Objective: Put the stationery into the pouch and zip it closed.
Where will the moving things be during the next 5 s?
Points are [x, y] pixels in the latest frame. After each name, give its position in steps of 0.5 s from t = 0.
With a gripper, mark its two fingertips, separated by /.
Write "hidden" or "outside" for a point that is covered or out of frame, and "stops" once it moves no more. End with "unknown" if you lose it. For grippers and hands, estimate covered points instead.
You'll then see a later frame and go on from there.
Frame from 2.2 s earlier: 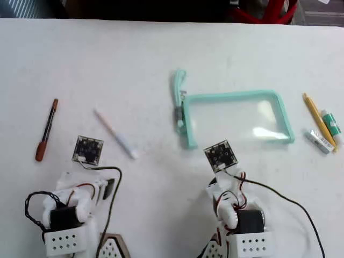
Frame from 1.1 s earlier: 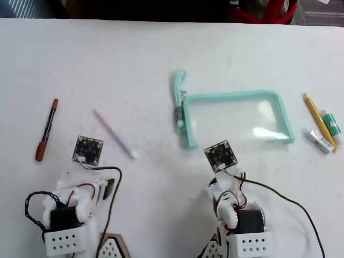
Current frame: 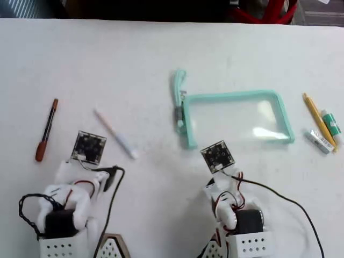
clear zip pouch with teal trim: [238, 119] [238, 119] [238, 119] [238, 119] [238, 119] [238, 119] [238, 120] [239, 121] [233, 114] [219, 108] [204, 106]
left gripper: [96, 169]/[117, 166] [95, 154]/[136, 157] [87, 146]/[131, 146] [81, 142]/[120, 138] [86, 142]/[125, 140] [94, 142]/[129, 144] [98, 141]/[134, 146] [98, 139]/[140, 145] [108, 134]/[158, 142] [126, 120]/[177, 129] [144, 102]/[191, 111]
right gripper: [211, 180]/[218, 177] [217, 171]/[227, 167] [227, 155]/[250, 146] [208, 140]/[240, 128] [171, 116]/[201, 104] [163, 106]/[187, 97] [170, 109]/[187, 103] [174, 110]/[184, 106] [175, 87]/[183, 84] [176, 61]/[183, 59] [177, 44]/[185, 42]

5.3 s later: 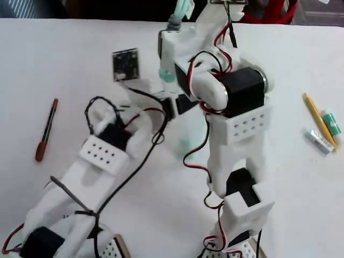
clear zip pouch with teal trim: [195, 105] [184, 101] [180, 98] [178, 104] [178, 108] [175, 106] [171, 105] [170, 105] [171, 105] [173, 105] [175, 106]
left gripper: [155, 91]/[199, 100] [161, 79]/[192, 85] [170, 87]/[179, 90] [170, 106]/[178, 109] [171, 108]/[178, 111] [168, 108]/[175, 111] [164, 107]/[171, 109] [163, 107]/[170, 110] [162, 108]/[171, 111] [159, 109]/[175, 115] [155, 110]/[178, 119]
right gripper: [177, 33]/[185, 32] [189, 28]/[197, 27] [209, 26]/[217, 24] [235, 11]/[243, 9] [247, 18]/[262, 16] [286, 44]/[307, 46] [329, 90]/[343, 97] [327, 119]/[341, 122] [328, 124]/[340, 123] outside outside

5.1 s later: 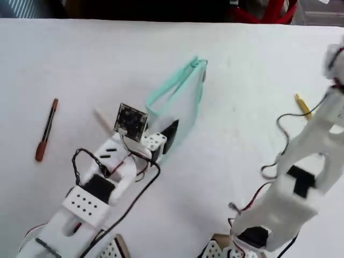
clear zip pouch with teal trim: [176, 106] [176, 106] [176, 106] [178, 108] [184, 114] [175, 106] stops
green and white glue stick: hidden [156, 69] [156, 65] [168, 71] [171, 89] hidden hidden hidden hidden hidden hidden
yellow pen: [313, 122] [313, 122] [313, 122] [313, 122] [313, 122] [313, 122] hidden [313, 122] [313, 122] [312, 123] [324, 102]
white eraser in sleeve: hidden [318, 141] [318, 141] [318, 141] [318, 141] [318, 141] hidden [318, 141] [317, 142] [311, 143] [308, 143]
right gripper: outside [152, 77]/[170, 68] [150, 70]/[166, 64] [161, 75]/[176, 70] [164, 92]/[179, 85] [173, 100]/[188, 91] [293, 89]/[313, 89] [316, 110]/[332, 111] [308, 124]/[320, 120] [309, 124]/[316, 121] [321, 103]/[328, 101]

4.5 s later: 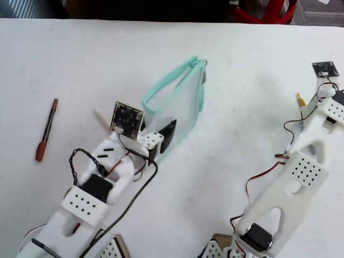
yellow pen: [312, 123] [324, 102] [319, 70] [235, 45] [199, 42] [164, 39] [159, 32] [155, 27] [164, 39] [171, 54] [173, 79]
right gripper: [309, 124]/[316, 121] [321, 103]/[328, 101] [316, 73]/[323, 72] [231, 57]/[241, 54] [195, 53]/[206, 50] [159, 48]/[170, 47] [152, 37]/[163, 35] [148, 28]/[159, 25] [157, 48]/[169, 45] [164, 67]/[176, 65] [164, 85]/[177, 82]

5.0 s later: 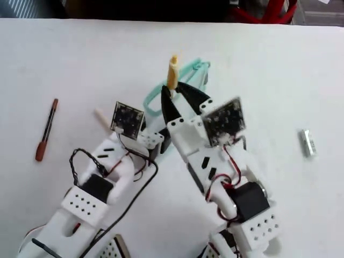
yellow pen: [173, 79] [166, 105] [166, 105] [165, 105] [165, 105] [165, 105] [165, 105] [165, 105] hidden hidden hidden
white eraser in sleeve: [308, 143] [308, 143] [308, 143] hidden hidden hidden hidden [172, 54] [164, 59] [174, 69] [170, 69]
right gripper: [164, 85]/[177, 82] [205, 69]/[239, 58] [275, 105]/[304, 101] [300, 128]/[320, 128] [302, 141]/[313, 140] [309, 127]/[320, 126] [274, 101]/[288, 97] [164, 56]/[180, 51] [157, 63]/[171, 58] [167, 73]/[181, 68] [165, 73]/[178, 69]

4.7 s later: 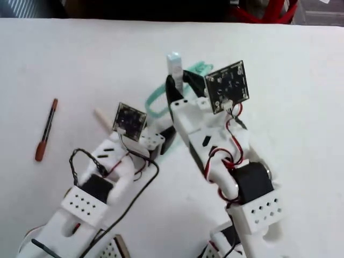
clear zip pouch with teal trim: [178, 108] [175, 104] [176, 105] [176, 105] [177, 105] [178, 105] [178, 106] [178, 106] [177, 106] [177, 106] [179, 99]
white eraser in sleeve: [175, 71] [167, 67] [170, 68] [170, 68] hidden hidden hidden hidden hidden hidden hidden
left gripper: [154, 111]/[180, 123] [153, 111]/[178, 121] [153, 111]/[180, 122] [153, 111]/[180, 122] [153, 111]/[179, 122] [154, 111]/[179, 121] [154, 112]/[179, 122] [155, 113]/[178, 124] [155, 113]/[178, 125] [156, 114]/[178, 125] [129, 107]/[159, 111]
right gripper: [169, 76]/[183, 71] [162, 71]/[175, 67] [164, 72]/[177, 68] [164, 73]/[177, 68] [185, 63]/[206, 61] [207, 54]/[234, 54] [220, 56]/[246, 44] [214, 67]/[224, 38] [200, 67]/[196, 39] [196, 68]/[192, 54] [201, 76]/[200, 67]

